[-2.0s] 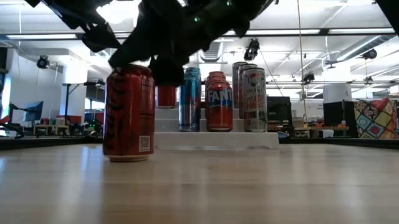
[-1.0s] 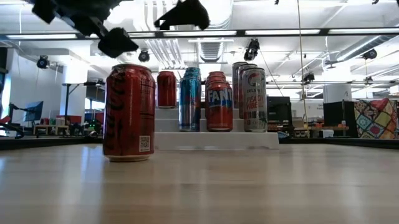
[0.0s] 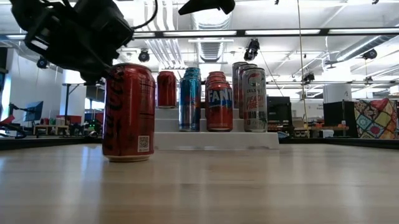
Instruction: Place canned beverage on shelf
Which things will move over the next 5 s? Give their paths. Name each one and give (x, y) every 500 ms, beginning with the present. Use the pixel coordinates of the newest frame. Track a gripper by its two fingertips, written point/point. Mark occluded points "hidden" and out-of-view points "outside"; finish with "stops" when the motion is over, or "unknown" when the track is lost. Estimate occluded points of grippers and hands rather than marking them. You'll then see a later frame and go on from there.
red Coke Zero can with black lettering: (128, 113) (133, 112) (155, 85) (154, 91) (161, 97) stops
robot's left gripper: (145, 95)/(105, 73) (155, 102)/(125, 87) (166, 79)/(155, 67) (159, 82)/(159, 77) (165, 88)/(167, 83) (165, 89)/(168, 84) (164, 89)/(168, 82) (156, 74)/(161, 66) (138, 61)/(139, 46) (87, 29)/outside (34, 21)/outside
robot's right gripper: outside/(177, 11) outside/(188, 7) outside/(228, 9) outside/(238, 13) (233, 2)/(254, 17) (244, 7)/(265, 22) (244, 11)/(265, 24) (244, 13)/(265, 26) outside/(251, 21) outside/(198, 4) outside/(144, 14)

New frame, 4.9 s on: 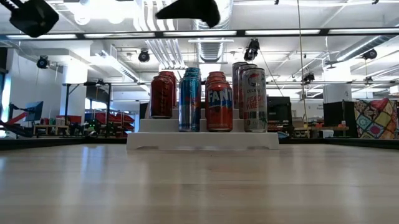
robot's left gripper: (39, 21)/outside outside outside outside outside outside (13, 79)/outside outside outside outside outside
robot's right gripper: outside/(155, 13) outside/(129, 3) outside outside outside outside/(1, 52) outside/(82, 20) outside/(97, 7) outside/(94, 1) stops

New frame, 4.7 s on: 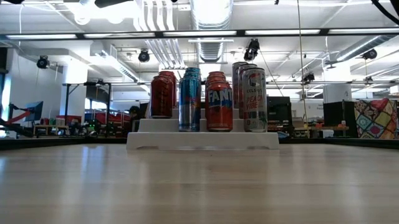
red Coca-Cola can with white lettering: hidden hidden (3, 103) (79, 101) (142, 103) (153, 103) stops
robot's left gripper: outside outside outside (109, 91)/(93, 84) (143, 83)/(147, 79) (155, 87)/(163, 85) (151, 90)/(161, 88) (148, 95)/(159, 93) (147, 81)/(161, 76) (135, 35)/(145, 20) outside
robot's right gripper: outside/(97, 3) outside/(97, 0) outside outside outside outside outside outside outside outside outside

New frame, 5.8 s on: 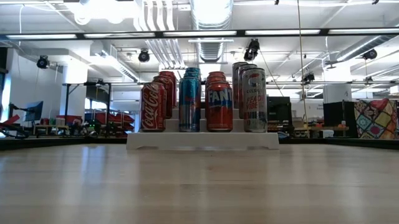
robot's left gripper: outside outside (93, 2)/(93, 2) (90, 16)/(90, 16) (78, 25)/(78, 25) (86, 46)/(86, 46) (86, 48)/(86, 48) (88, 61)/(88, 61) (89, 68)/(89, 68) stops
robot's right gripper: outside outside outside outside (317, 14)/(317, 14) (318, 38)/(318, 38) (318, 56)/(318, 56) (317, 64)/(317, 64) (318, 64)/(318, 64) (397, 22)/(397, 22) outside

